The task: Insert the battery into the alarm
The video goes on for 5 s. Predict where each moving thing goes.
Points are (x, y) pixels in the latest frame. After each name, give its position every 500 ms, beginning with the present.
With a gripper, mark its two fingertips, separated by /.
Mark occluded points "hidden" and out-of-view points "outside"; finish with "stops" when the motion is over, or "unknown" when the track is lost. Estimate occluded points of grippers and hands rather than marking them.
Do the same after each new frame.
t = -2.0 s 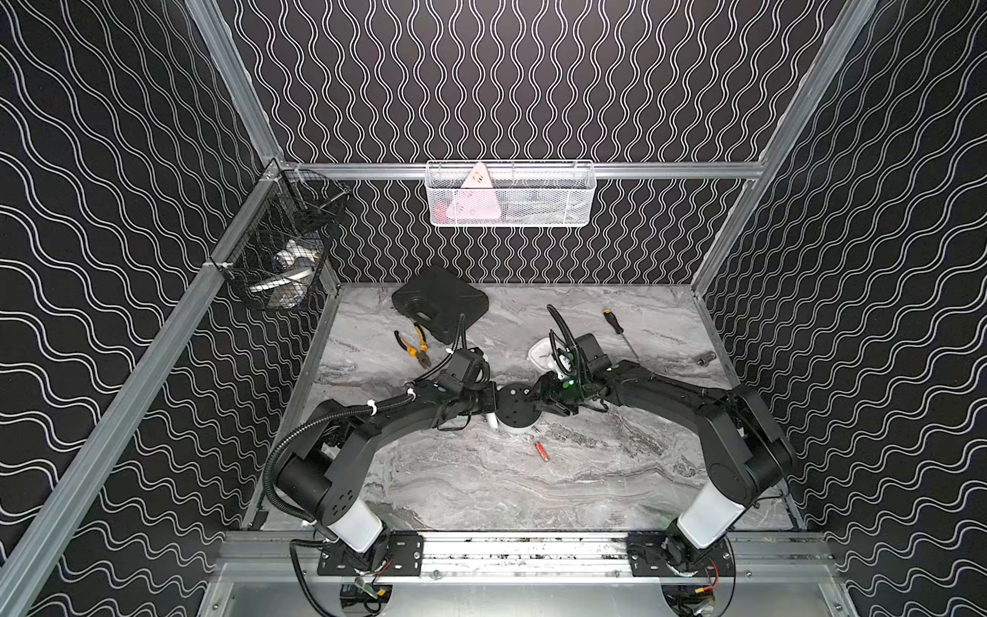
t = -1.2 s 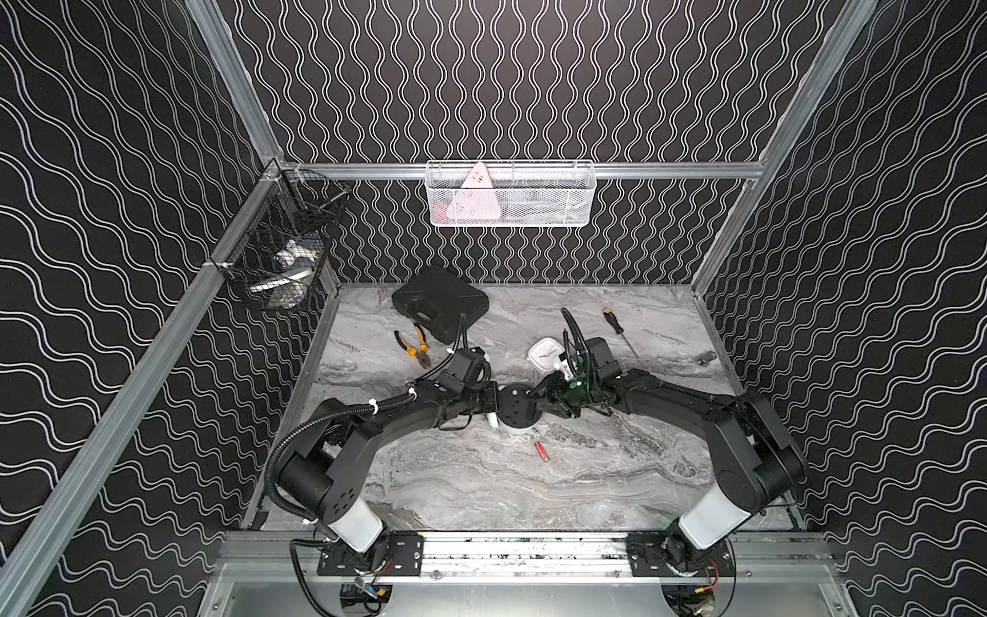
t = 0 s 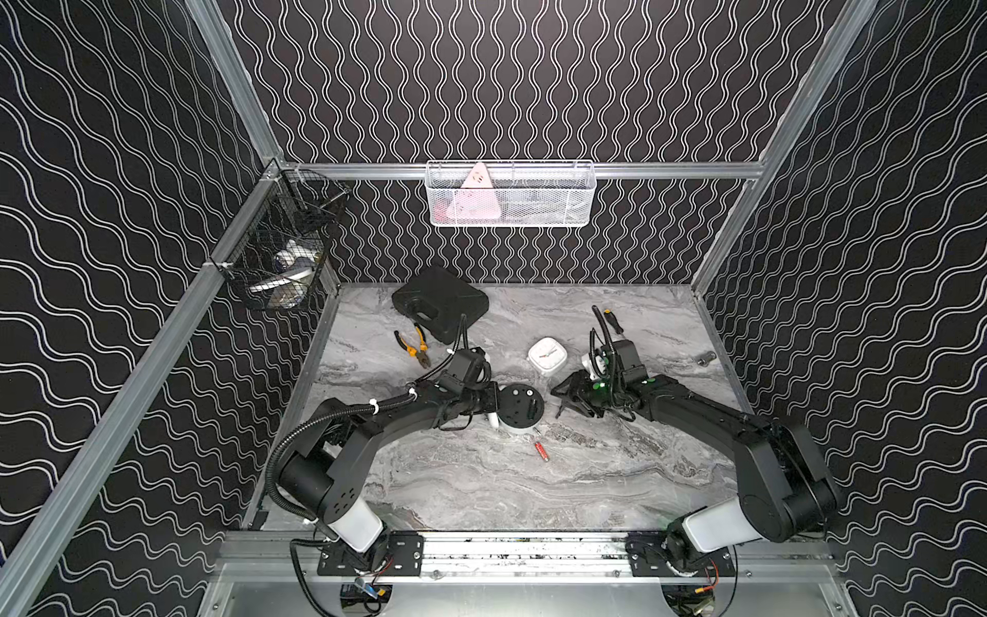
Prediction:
red battery: (541, 450) (541, 450) (541, 450) (541, 450) (541, 450) (541, 450) (541, 450) hidden hidden (549, 427) (538, 416)
small black battery cover: (560, 407) (568, 401) (568, 401) (573, 402) (589, 404) hidden (591, 400) (591, 400) (591, 400) hidden hidden
robot's left gripper: (494, 405)/(503, 403) (494, 404)/(503, 403) (494, 404)/(503, 403) (494, 405)/(502, 404) (493, 406)/(501, 405) (486, 408)/(505, 404) (465, 401)/(487, 393) (464, 402)/(486, 393) (464, 402)/(486, 394) (466, 403)/(488, 395) (481, 405)/(503, 401)
robot's right gripper: (552, 392)/(562, 402) (566, 400)/(577, 410) (562, 395)/(568, 399) (560, 399)/(565, 402) (567, 393)/(580, 400) (543, 430)/(560, 430) (535, 453)/(550, 449) (540, 455)/(549, 452) (540, 453)/(545, 451) (548, 439)/(552, 439) (535, 415)/(539, 418)

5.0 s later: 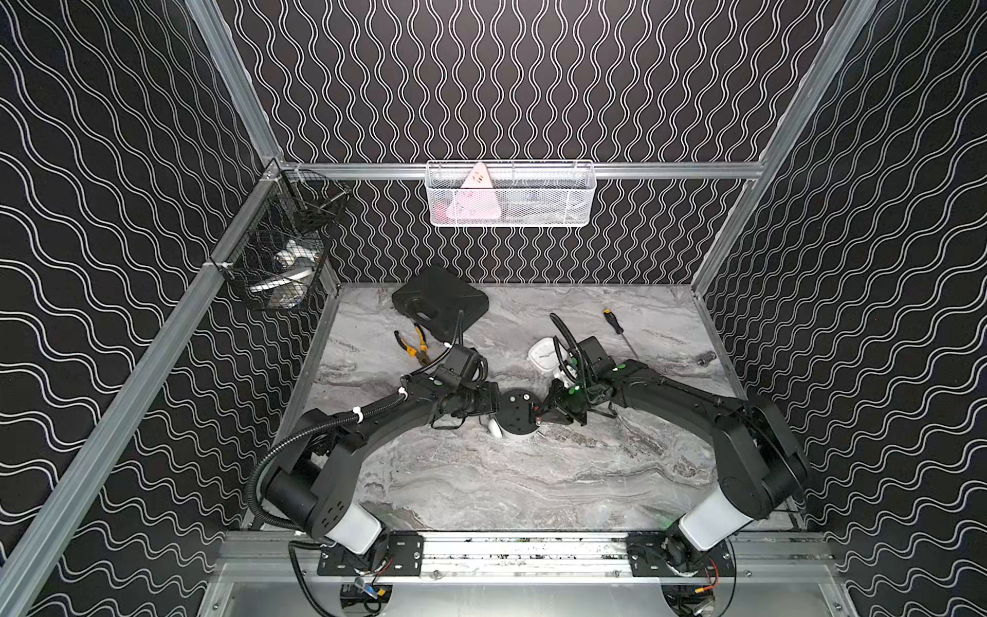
round alarm clock with black back: (517, 412) (517, 412) (519, 412) (522, 413) (525, 413) (526, 415) (529, 417) (531, 418) stops
robot's left gripper: (481, 405)/(503, 401) (481, 408)/(501, 406) (482, 409)/(502, 407) (487, 409)/(506, 407) (488, 410)/(507, 408) (488, 410)/(507, 408) (486, 411)/(506, 409) (486, 411)/(506, 409) (498, 416)/(521, 415) stops
robot's right gripper: (535, 415)/(539, 418) (530, 414)/(534, 418) (533, 416)/(537, 419) (532, 415)/(538, 420) (533, 411)/(542, 418) (535, 418)/(542, 423) (534, 415)/(547, 424) (538, 410)/(556, 422) (550, 422)/(568, 425) (550, 424)/(555, 425) (553, 432)/(554, 432)

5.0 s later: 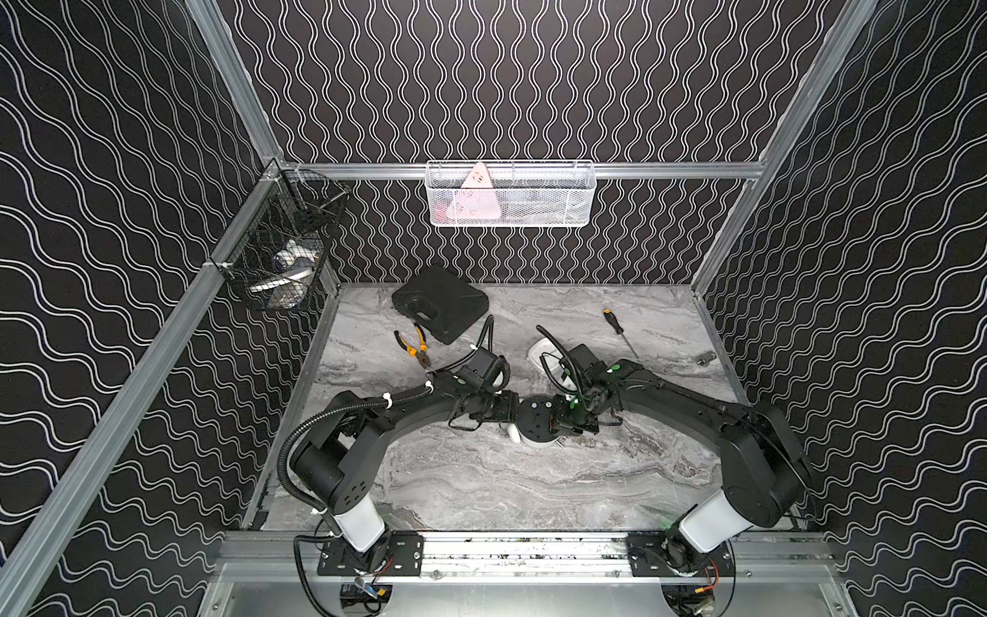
robot's right gripper: (553, 432)/(554, 432) (554, 430)/(554, 430) (553, 429)/(554, 429) (554, 428)/(554, 428) (557, 421)/(558, 422) (559, 423)/(560, 423) (559, 414)/(559, 415) (560, 417)/(560, 418) (558, 415)/(560, 415) (557, 417)/(559, 418) (555, 403)/(557, 403)

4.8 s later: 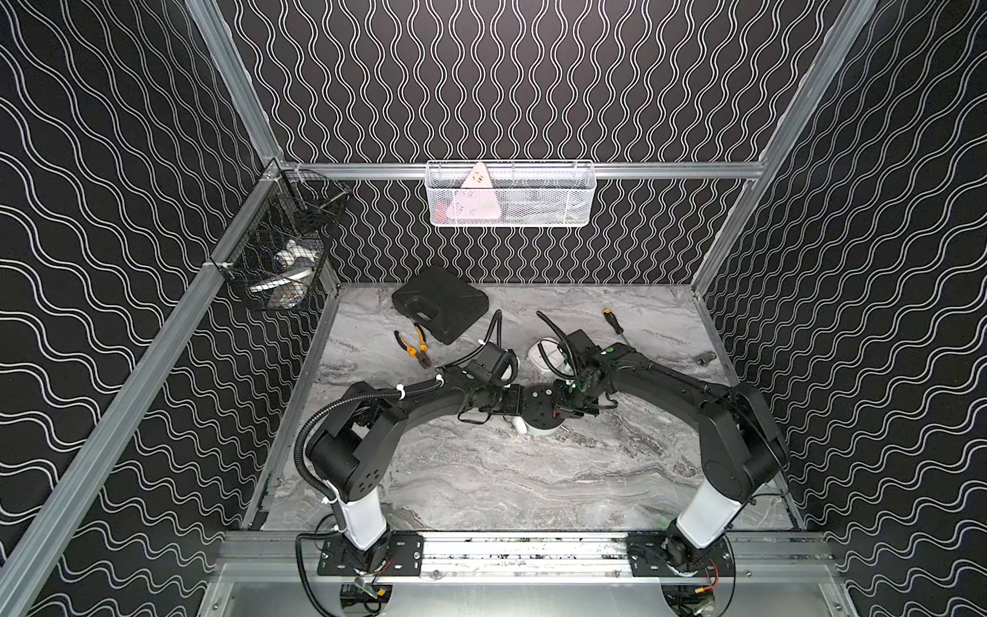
small black battery cover: hidden hidden hidden (589, 401) (589, 401) (589, 403) (589, 403) (588, 403) (588, 390) (583, 379) (580, 382)
robot's left gripper: (511, 410)/(527, 411) (511, 410)/(527, 411) (509, 409)/(526, 410) (508, 408)/(527, 409) (508, 408)/(527, 409) (508, 408)/(527, 409) (508, 409)/(525, 410) (507, 409)/(525, 410) (493, 401)/(522, 402) (533, 389)/(557, 390) (571, 384)/(583, 384)
robot's right gripper: (556, 415)/(558, 415) (556, 408)/(557, 409) (552, 406)/(560, 408) (591, 393)/(599, 398) (584, 393)/(588, 396) (584, 394)/(589, 398) (586, 400)/(589, 403) (585, 400)/(586, 401) (586, 387)/(587, 388) (582, 377)/(582, 378) (583, 376)/(584, 376)

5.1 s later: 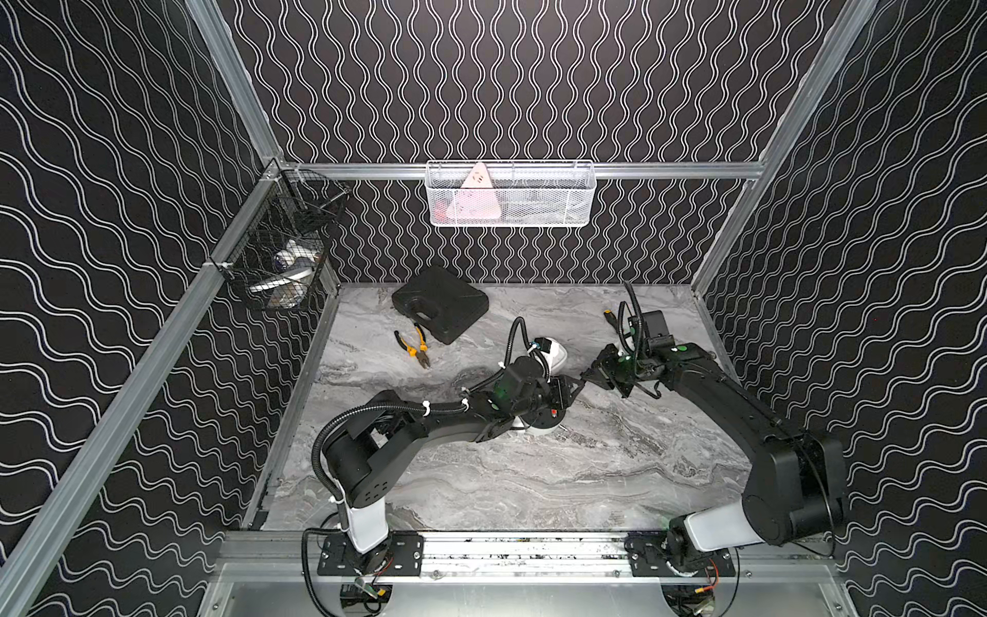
small black battery cover: (580, 383) (580, 383) (578, 384) (577, 365) (582, 363) (583, 361) (585, 362) (586, 362) (601, 359) (607, 361) (586, 366)
robot's left gripper: (573, 384)/(583, 385) (579, 385)/(584, 385) (581, 385)/(582, 385) (568, 369)/(569, 370) (581, 366)/(582, 367) (579, 364)/(580, 365) (580, 366)/(581, 368) (581, 366)/(584, 372) (567, 356)/(590, 392) (538, 352)/(570, 374) (545, 373)/(555, 364)
robot's right gripper: (584, 376)/(584, 376) (584, 377)/(584, 378) (582, 373)/(587, 379) (600, 357)/(610, 370) (594, 357)/(598, 363) (595, 351)/(600, 361) (595, 353)/(596, 356) (596, 356)/(597, 356) (610, 352)/(610, 352) (628, 354)/(628, 354) (588, 358)/(588, 359)

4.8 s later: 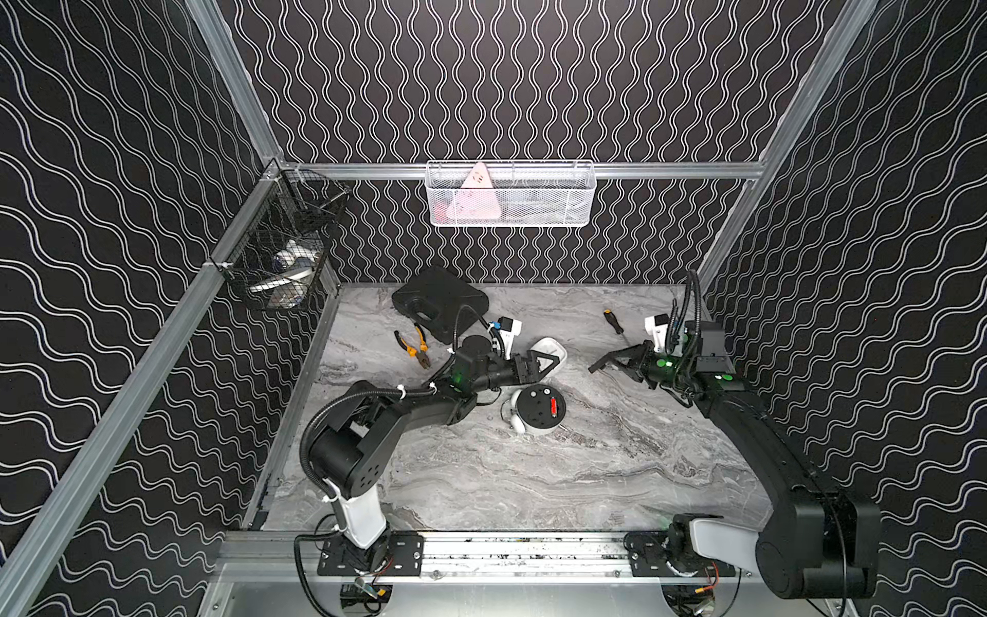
small black battery cover: (598, 364) (568, 370) (554, 372) (552, 372) (551, 370) (548, 364) (546, 359) stops
robot's left gripper: (541, 364)/(559, 361) (544, 373)/(550, 369) (545, 378)/(547, 377) (546, 378)/(546, 378) (545, 378)/(545, 377) (540, 370)/(540, 370) (541, 367)/(541, 366) stops
robot's right gripper: (607, 356)/(607, 356) (563, 364)/(564, 364) (556, 364)/(557, 364) (556, 363)/(556, 364) (556, 363)/(557, 363) (569, 354)/(576, 359) (559, 355)/(562, 359) (555, 356)/(558, 359) stops

